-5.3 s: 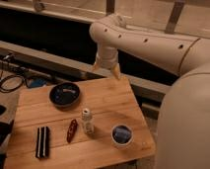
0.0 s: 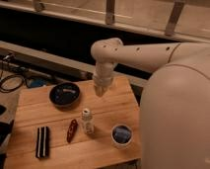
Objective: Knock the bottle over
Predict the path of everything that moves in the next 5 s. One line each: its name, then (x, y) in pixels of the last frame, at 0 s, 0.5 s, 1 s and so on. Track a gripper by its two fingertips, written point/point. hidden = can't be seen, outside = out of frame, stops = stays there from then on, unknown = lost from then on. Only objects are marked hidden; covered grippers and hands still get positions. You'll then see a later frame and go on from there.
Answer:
robot gripper: (98, 96)/(101, 96) (96, 100)/(99, 100) (95, 104)/(97, 104) (93, 108)/(96, 108) (89, 110)/(92, 111) (84, 110)/(87, 110) (87, 107)/(89, 107) (96, 103)/(98, 103) (98, 110)/(100, 110) (95, 114)/(97, 114) (84, 114)/(87, 114)

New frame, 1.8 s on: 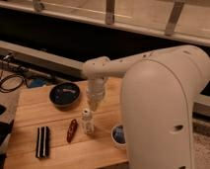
robot gripper: (92, 110)/(95, 111) (85, 110)/(88, 110) (83, 109)/(86, 109) (92, 104)/(95, 105) (97, 107)/(100, 107) (99, 114)/(101, 114) (88, 114)/(91, 114) (86, 110)/(89, 110) (91, 103)/(94, 104) (97, 102)/(99, 103) (103, 107)/(106, 107)

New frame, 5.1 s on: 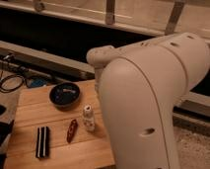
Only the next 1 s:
small clear plastic bottle: (89, 118) (86, 118) (83, 118)
robot gripper: (105, 108)/(107, 108) (93, 110)/(96, 110) (82, 112)/(84, 112)

